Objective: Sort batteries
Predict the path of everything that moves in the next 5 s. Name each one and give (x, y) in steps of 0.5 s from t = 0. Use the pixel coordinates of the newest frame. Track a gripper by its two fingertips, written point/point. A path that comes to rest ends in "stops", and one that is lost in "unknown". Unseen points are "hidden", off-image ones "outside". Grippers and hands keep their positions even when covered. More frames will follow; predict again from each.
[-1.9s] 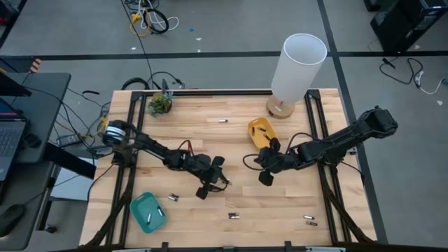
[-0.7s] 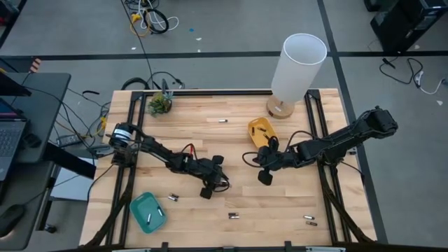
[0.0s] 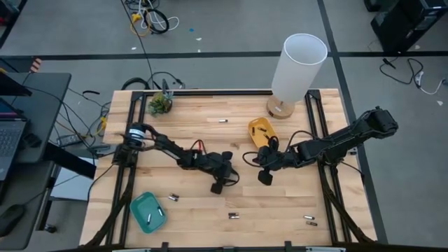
dark battery: (234, 146) (242, 104) (243, 99) (244, 97) (244, 97) (244, 97) (244, 97) (244, 97) (244, 97) (244, 97) hidden
robot's left gripper: (237, 174)/(235, 181) (234, 154)/(234, 161) (230, 115)/(231, 121) (239, 104)/(239, 109) (240, 88)/(240, 94) (242, 93)/(242, 98) (241, 94)/(241, 99) (242, 93)/(242, 98) (232, 95)/(232, 99) (220, 94)/(221, 96) (215, 84)/(215, 85)
robot's right gripper: (253, 161)/(253, 161) (254, 165)/(254, 165) (251, 161)/(251, 161) (254, 165)/(254, 165) (255, 166)/(255, 166) (255, 166)/(255, 166) (255, 166)/(255, 166) (250, 155)/(250, 155) (246, 118)/(246, 118) (245, 104)/(245, 104) (238, 92)/(238, 92)

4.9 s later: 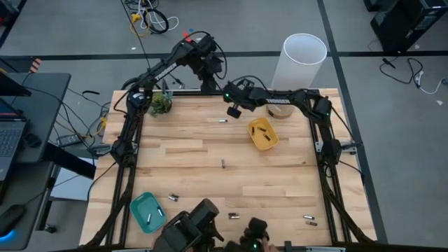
yellow tray: (263, 134) (263, 134) (263, 134) (263, 134) (263, 134) (263, 134) (263, 134) (263, 134) (268, 133) (275, 139) (278, 143)
dark battery: hidden hidden hidden (248, 115) hidden hidden hidden hidden (258, 122) stops
robot's left gripper: (216, 87)/(216, 88) (213, 82)/(214, 84) (214, 82)/(214, 83) (212, 83)/(212, 84) (229, 107)/(228, 108) (243, 112)/(243, 114) (240, 118)/(240, 119) (225, 107)/(225, 108) (225, 103)/(225, 104) (229, 104)/(229, 106) (248, 117)/(247, 121)
robot's right gripper: (238, 95)/(238, 95) (245, 93)/(245, 93) (246, 98)/(246, 98) (240, 105)/(240, 105) (257, 130)/(257, 130) (282, 157)/(282, 157) (269, 154)/(269, 154) (264, 154)/(264, 146) (265, 151)/(265, 148) (272, 155)/(272, 155) (273, 161)/(274, 159)

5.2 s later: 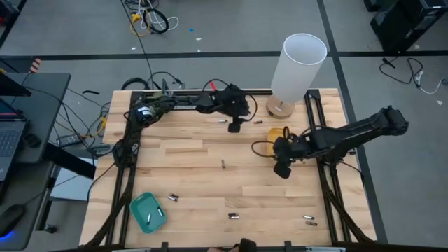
dark battery: (258, 122) (258, 122) (258, 122) hidden hidden hidden hidden hidden hidden (282, 146) (282, 146)
robot's left gripper: (250, 113)/(249, 120) (256, 108)/(257, 114) (259, 117)/(260, 122) (256, 120)/(257, 124) (255, 125)/(255, 129) (256, 127)/(256, 128) (256, 134)/(256, 135) (273, 149)/(273, 150) (280, 147)/(279, 150) (275, 140)/(274, 148) (261, 148)/(258, 157)
robot's right gripper: (275, 160)/(277, 157) (277, 161)/(279, 157) (277, 162)/(279, 159) (278, 162)/(279, 159) (277, 163)/(279, 160) (278, 165)/(280, 162) (278, 164)/(279, 161) (282, 170)/(283, 166) (287, 180)/(288, 177) (290, 182)/(291, 178) (292, 206)/(293, 203)

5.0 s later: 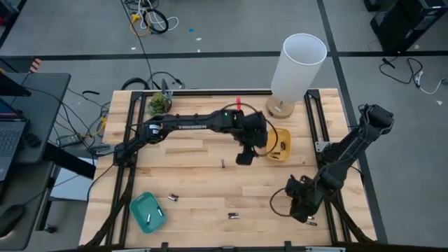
silver battery: (309, 217) (308, 211) (307, 206) (307, 200) (304, 184) hidden hidden hidden hidden hidden hidden
robot's left gripper: (261, 148)/(258, 157) (251, 162)/(248, 173) (236, 156)/(235, 168) (204, 140)/(207, 152) (195, 138)/(199, 149) (201, 145)/(203, 155) (201, 146)/(203, 156) (201, 145)/(203, 155) (201, 145)/(203, 155) (193, 143)/(196, 152) (192, 148)/(194, 158)
robot's right gripper: (292, 206)/(293, 203) (306, 225)/(307, 222) (314, 229)/(314, 226) (315, 228)/(315, 226) (319, 219)/(320, 219) (303, 177)/(304, 171) (300, 170)/(301, 164) (295, 170)/(296, 168) (296, 170)/(297, 167) (299, 172)/(302, 167) (300, 171)/(300, 170)

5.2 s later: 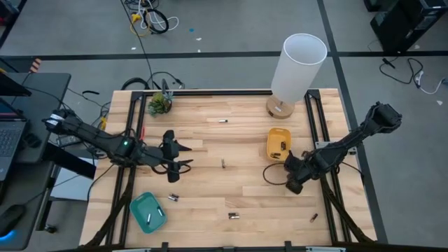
silver battery: hidden (253, 173) (220, 166) (207, 167) (206, 167) (207, 167) (207, 167) (193, 181) (178, 196) hidden hidden
robot's left gripper: (192, 150)/(193, 160) (196, 165)/(195, 176) (204, 159)/(204, 170) (206, 161)/(205, 171) (206, 160)/(206, 170) (209, 162)/(209, 167) (209, 165)/(208, 166) (201, 165)/(201, 166) (174, 192)/(174, 194) (150, 204)/(149, 206) (150, 205)/(149, 212)
robot's right gripper: (293, 175)/(293, 175) (254, 174)/(254, 173) (221, 166)/(221, 166) (208, 168)/(208, 167) (207, 167)/(207, 167) (207, 167)/(207, 166) (207, 167)/(207, 166) (208, 170)/(210, 161) (212, 167)/(216, 158) (203, 172)/(205, 164) (180, 198)/(180, 189)

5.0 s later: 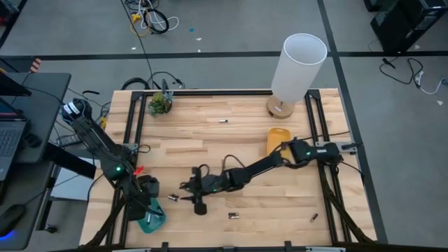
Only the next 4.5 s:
robot's left gripper: (150, 205)/(149, 212) (152, 205)/(151, 211) (153, 204)/(152, 210) (154, 204)/(153, 210) (154, 204)/(153, 210) (156, 203)/(154, 209) (156, 202)/(155, 209) (157, 202)/(155, 208) (157, 203)/(156, 209) (161, 199)/(159, 206)
robot's right gripper: (180, 198)/(180, 189) (174, 208)/(173, 201) (174, 202)/(174, 195) (174, 202)/(173, 194) (175, 195)/(175, 188) (179, 189)/(179, 185) (177, 188)/(177, 182) (177, 189)/(177, 184) (178, 189)/(178, 188) (195, 186)/(195, 186)

